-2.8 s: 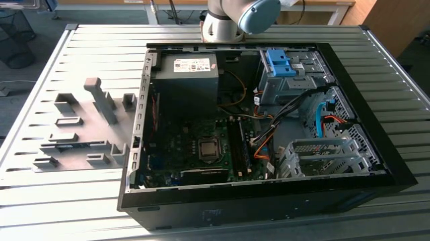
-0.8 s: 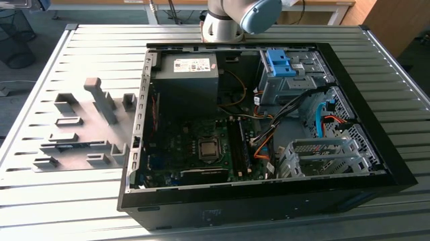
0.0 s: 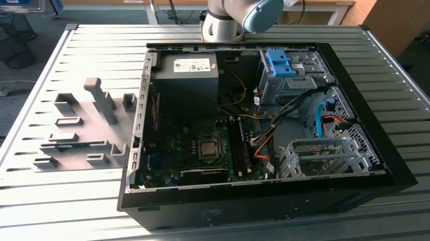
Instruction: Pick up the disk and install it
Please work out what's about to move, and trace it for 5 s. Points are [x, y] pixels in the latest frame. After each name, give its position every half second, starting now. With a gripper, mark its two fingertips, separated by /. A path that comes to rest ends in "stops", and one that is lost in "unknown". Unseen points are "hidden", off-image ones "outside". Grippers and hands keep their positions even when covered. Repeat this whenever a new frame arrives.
hard disk in blue caddy: [27, 5] [37, 6] [46, 7] [52, 7] [59, 7] [64, 7] [68, 7] [71, 7] [74, 7] [77, 7] [80, 7]

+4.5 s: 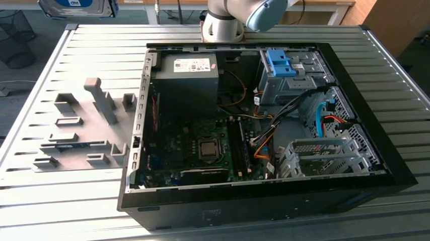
hard disk in blue caddy: [77, 7] [80, 7] [83, 7] [86, 7] [89, 7] [90, 7] [92, 7] [94, 7] stops

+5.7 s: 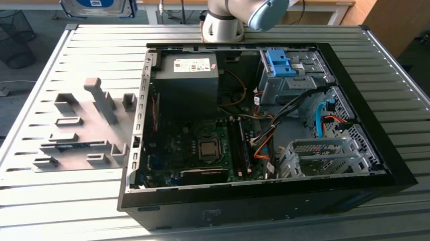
hard disk in blue caddy: [97, 7] [110, 7] [124, 7] [137, 7] [148, 8] [155, 10] [160, 12] [159, 15] [160, 18] [165, 21] [176, 22]

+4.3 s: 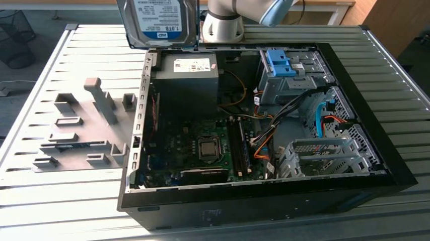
hard disk in blue caddy: [160, 20] [172, 22] [186, 24] [204, 25] [219, 27] [232, 29] [234, 32] stops

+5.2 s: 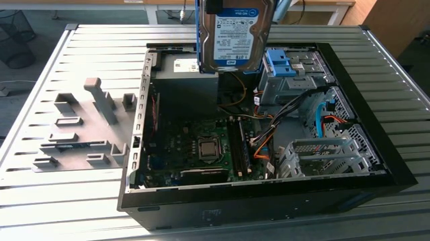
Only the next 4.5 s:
hard disk in blue caddy: [234, 33] [235, 34] [235, 35] [236, 36] [236, 37] [237, 38] [238, 39] [239, 40] stops
black robot gripper: [214, 13]/[214, 5] [214, 14]/[214, 7] [214, 15]/[214, 8] [215, 16]/[215, 9] [215, 18]/[215, 10] [215, 19]/[215, 11] [216, 19]/[216, 11] [217, 20]/[217, 12] stops

